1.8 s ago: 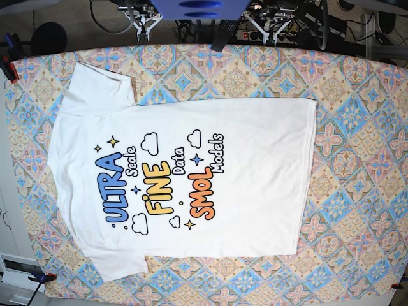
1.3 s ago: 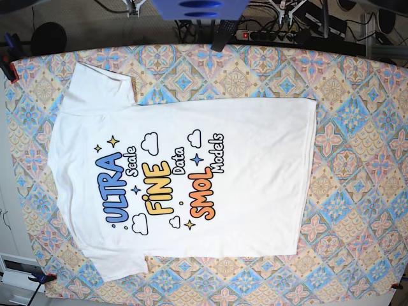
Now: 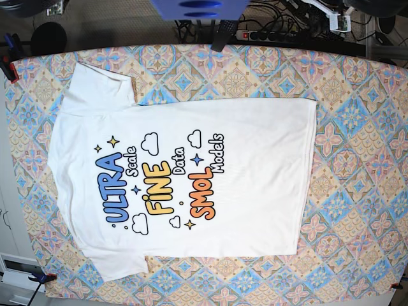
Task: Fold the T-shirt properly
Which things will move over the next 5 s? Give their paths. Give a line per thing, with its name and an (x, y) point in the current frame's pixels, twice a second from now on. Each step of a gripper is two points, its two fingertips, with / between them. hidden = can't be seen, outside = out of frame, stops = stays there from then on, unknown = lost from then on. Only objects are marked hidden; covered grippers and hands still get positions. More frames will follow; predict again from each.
white printed T-shirt: (177, 176) (177, 176) (177, 176) (177, 176) (177, 176) (177, 176) (177, 176) (177, 176) (177, 176) (177, 176) (176, 167)
robot's left gripper: (314, 33)/(312, 32) (309, 74)/(307, 75) (313, 91)/(303, 101) (304, 100)/(296, 111) (287, 104)/(287, 105) (288, 102)/(288, 103) stops
robot's right gripper: (63, 9)/(63, 9) (76, 34)/(75, 34) (78, 40)/(77, 40) (84, 40)/(84, 40) (86, 48)/(83, 47) (97, 69)/(85, 65) (93, 60)/(83, 48) (98, 72)/(89, 59) (100, 72)/(91, 60) (97, 84)/(90, 73) (96, 73)/(96, 72)

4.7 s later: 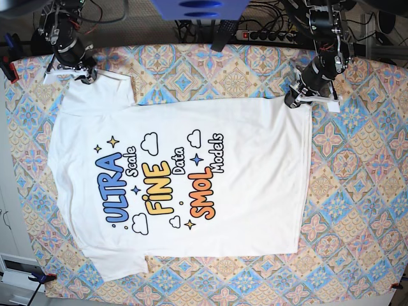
white printed T-shirt: (177, 176) (175, 162) (174, 137) (173, 129) (174, 137) (174, 148) (175, 151) (175, 151) (175, 151) (177, 149) (181, 147)
robot's left gripper: (288, 101)/(288, 101) (291, 90)/(291, 90) (298, 64)/(298, 65) (299, 52)/(298, 52) (301, 94)/(301, 95) (300, 116)/(300, 116) (300, 126)/(297, 130) (312, 101)/(301, 116) (309, 84)/(299, 100) (288, 107)/(285, 111) (290, 102)/(290, 103)
robot's right gripper: (99, 76)/(96, 71) (89, 59)/(89, 59) (81, 32)/(80, 32) (74, 35)/(74, 34) (71, 71)/(71, 71) (78, 122)/(77, 122) (102, 131)/(95, 126) (90, 116)/(77, 109) (86, 100)/(73, 92) (82, 84)/(71, 74) (83, 89)/(75, 78)

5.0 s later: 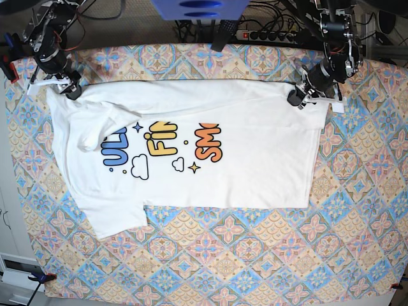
white printed T-shirt: (181, 147) (182, 146) (182, 138) (181, 123) (182, 111) (183, 108) stops
robot's left gripper: (290, 102)/(290, 103) (290, 100)/(290, 101) (297, 93)/(296, 93) (298, 73)/(298, 73) (296, 60)/(296, 60) (315, 66)/(304, 78) (339, 99)/(328, 111) (337, 134)/(325, 147) (321, 152)/(306, 163) (294, 154)/(289, 156) (289, 145)/(288, 146)
robot's right gripper: (83, 89)/(75, 78) (81, 104)/(75, 93) (75, 83)/(74, 82) (68, 59)/(67, 58) (69, 60)/(66, 56) (64, 68)/(56, 60) (49, 79)/(41, 72) (64, 111)/(53, 106) (73, 120)/(62, 115) (69, 115)/(58, 111) (77, 137)/(63, 135)

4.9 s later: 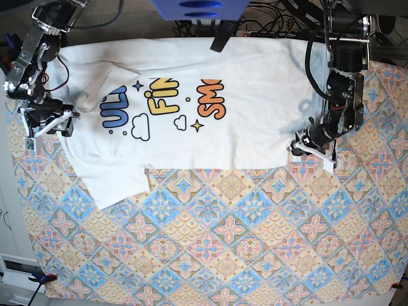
white printed T-shirt: (183, 108) (182, 106) (181, 104) (181, 104) (183, 107) (190, 118) (189, 114) (187, 100) (185, 97) stops
robot's left gripper: (293, 149)/(292, 149) (302, 138)/(301, 139) (311, 134)/(310, 134) (311, 134)/(310, 134) (311, 143)/(310, 143) (313, 182)/(312, 183) (314, 150)/(313, 150) (320, 115)/(320, 116) (323, 106)/(316, 108) (328, 99)/(311, 103) (330, 117)/(312, 121)
robot's right gripper: (74, 128)/(60, 126) (75, 158)/(62, 156) (80, 164)/(68, 163) (87, 154)/(75, 155) (89, 152)/(87, 152) (78, 174)/(77, 174) (55, 164)/(54, 164) (60, 124)/(58, 124) (65, 107)/(55, 110) (53, 126)/(41, 129) (77, 158)/(64, 162)

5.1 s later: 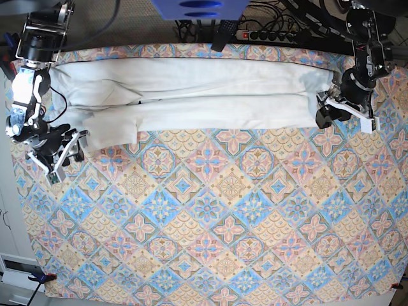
robot's left gripper: (334, 119)/(316, 124) (331, 121)/(314, 125) (331, 120)/(313, 125) (331, 120)/(313, 124) (331, 120)/(313, 124) (332, 120)/(314, 124) (331, 119)/(313, 124) (331, 120)/(313, 125) (339, 108)/(320, 112) (336, 101)/(318, 104) (323, 102)/(305, 103)
robot's right gripper: (81, 153)/(70, 157) (94, 139)/(83, 141) (95, 144)/(83, 145) (84, 140)/(71, 141) (93, 137)/(84, 139) (73, 134)/(71, 135) (70, 107)/(69, 107) (72, 97)/(61, 101) (81, 100)/(68, 107) (111, 94)/(98, 101) (109, 94)/(96, 101)

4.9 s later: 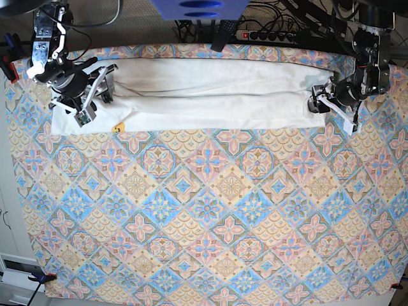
white printed T-shirt: (188, 95) (184, 95) (208, 98) (224, 102) (212, 101) stops
robot's left gripper: (325, 102)/(307, 104) (297, 93)/(279, 92) (313, 103)/(310, 103) (339, 109)/(335, 110) (274, 101)/(270, 100) (276, 103)/(260, 102) (295, 113)/(276, 110) (316, 106)/(298, 107) stops
robot's right gripper: (109, 94)/(96, 101) (109, 94)/(96, 101) (109, 94)/(96, 101) (109, 94)/(96, 101) (107, 95)/(94, 102) (107, 95)/(94, 102) (102, 96)/(89, 103) (111, 104)/(96, 111) (123, 104)/(99, 112) (130, 93)/(108, 98) (143, 92)/(122, 95)

